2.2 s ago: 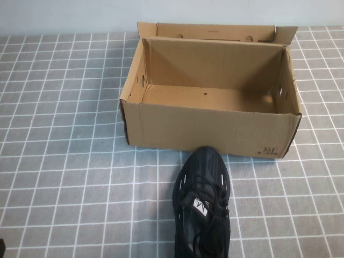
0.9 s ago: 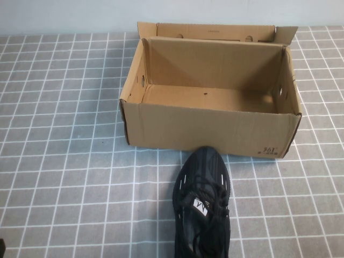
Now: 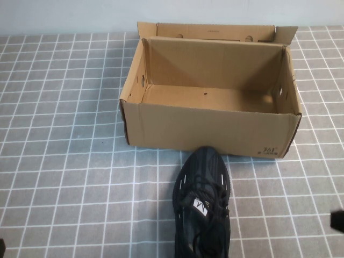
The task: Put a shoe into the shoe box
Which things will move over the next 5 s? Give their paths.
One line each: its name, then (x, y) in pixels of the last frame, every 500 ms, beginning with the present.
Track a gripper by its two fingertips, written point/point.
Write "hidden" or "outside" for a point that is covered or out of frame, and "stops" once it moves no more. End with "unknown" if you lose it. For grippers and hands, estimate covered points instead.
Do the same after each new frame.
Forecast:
black sneaker: (202, 207) (202, 207) (202, 207) (202, 207) (201, 207) (208, 203) (225, 187) (219, 174) (208, 142) (197, 110) (190, 84)
robot's left gripper: outside outside outside outside outside outside outside outside outside (82, 96)/(82, 96) (108, 40)/(108, 40)
robot's right gripper: (337, 226)/(337, 226) (257, 196)/(257, 196) (192, 232)/(203, 204) (204, 199)/(215, 174) (201, 194)/(210, 175) (210, 174)/(210, 174) (239, 129)/(240, 128) (215, 116)/(216, 115) (174, 77)/(175, 77) (193, 44)/(194, 43) (206, 31)/(207, 30)

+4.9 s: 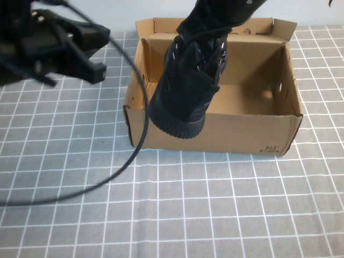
black sneaker: (189, 85) (195, 83) (200, 80) (203, 78) (205, 76) (201, 72) (207, 71) (213, 69) (216, 64) (211, 69) (206, 76)
robot's left gripper: (106, 35)/(106, 35) (75, 95)/(75, 95) (155, 107)/(155, 107) (193, 103)/(194, 103) (189, 63)/(229, 103) (176, 53)/(218, 77) (184, 59)/(226, 77) (190, 61)/(229, 83) (181, 56)/(214, 75) (194, 67)/(203, 74) (192, 69)/(197, 73)
robot's right gripper: (203, 32)/(204, 32) (212, 28)/(212, 28) (213, 28)/(213, 27) (223, 26)/(223, 26) (217, 28)/(218, 28) (214, 30)/(214, 29) (213, 30)/(214, 29) (214, 30)/(215, 30) (214, 30)/(215, 30) (211, 33)/(211, 33) (209, 33)/(214, 31)

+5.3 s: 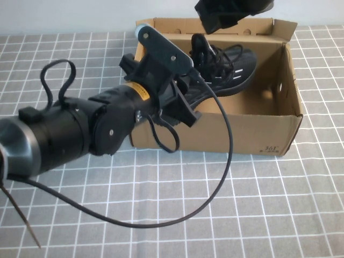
black sneaker: (202, 80) (192, 54) (199, 44) (209, 55) (215, 60) (214, 83) (206, 85) stops
open cardboard shoe box: (213, 89) (213, 89) (213, 89) (213, 89) (213, 89) (214, 87) (217, 82) stops
robot's left gripper: (188, 72)/(192, 76) (183, 39)/(186, 43) (184, 19)/(186, 23) (194, 31)/(196, 36) (197, 46)/(199, 50) (196, 68)/(197, 71) (191, 61)/(197, 73) outside outside (54, 20)/(55, 20) outside
robot's right gripper: (208, 28)/(227, 21) outside (305, 16)/(305, 16) outside outside outside outside outside outside outside outside

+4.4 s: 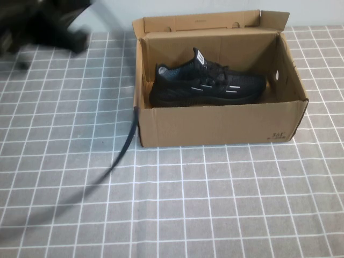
robot's left gripper: outside outside outside (21, 218)/(21, 218) (21, 218)/(21, 218) (21, 218)/(21, 218) (21, 218)/(21, 218) (21, 218)/(21, 218) (21, 218)/(21, 218) outside (7, 243)/(8, 243)

